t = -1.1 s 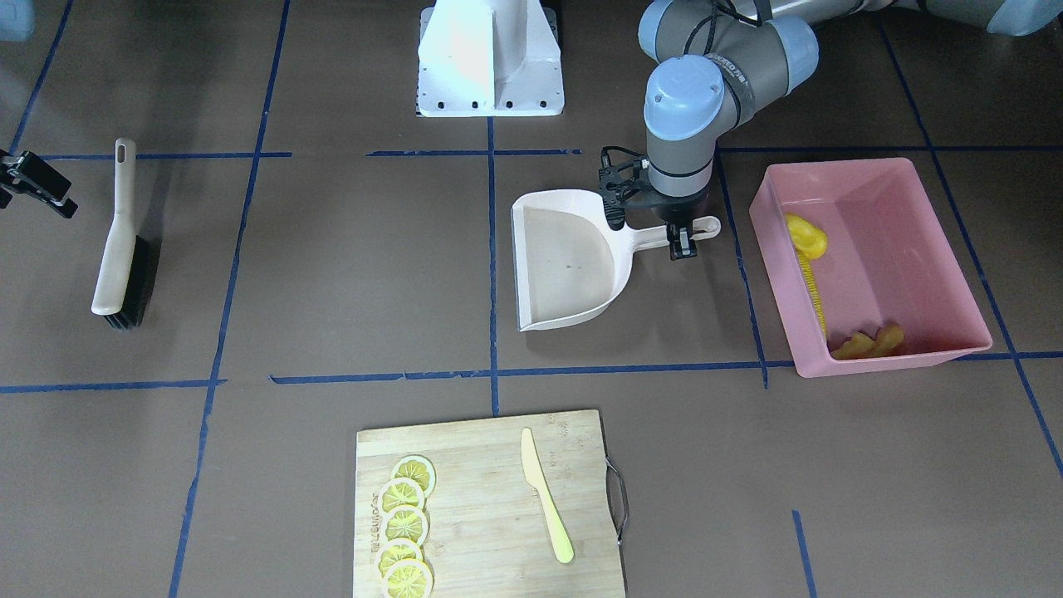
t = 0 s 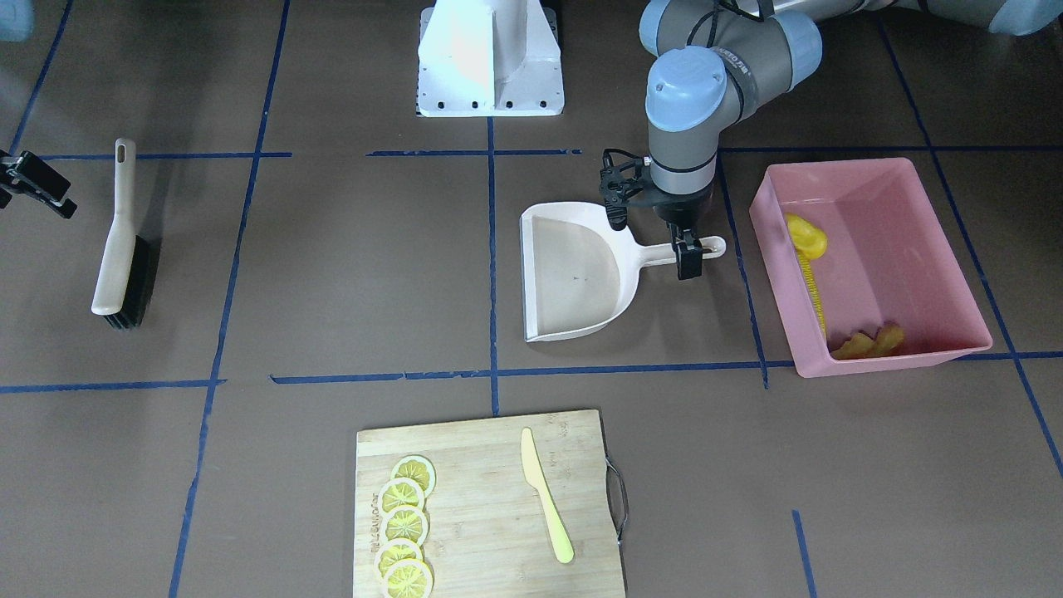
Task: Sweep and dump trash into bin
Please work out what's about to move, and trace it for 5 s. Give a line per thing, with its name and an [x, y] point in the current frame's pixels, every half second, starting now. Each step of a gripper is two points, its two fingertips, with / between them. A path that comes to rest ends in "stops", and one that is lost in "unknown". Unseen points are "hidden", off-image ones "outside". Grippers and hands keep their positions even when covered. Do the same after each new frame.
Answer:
robot's left gripper: [686, 279]/[675, 231] [735, 276]/[712, 227] [890, 270]/[833, 225] [1024, 239]/[942, 217] outside/[1044, 223] outside outside outside outside stops
robot's right gripper: [72, 212]/[13, 203] [70, 213]/[11, 204] [64, 219]/[4, 211] [42, 226]/outside outside outside outside outside outside outside outside

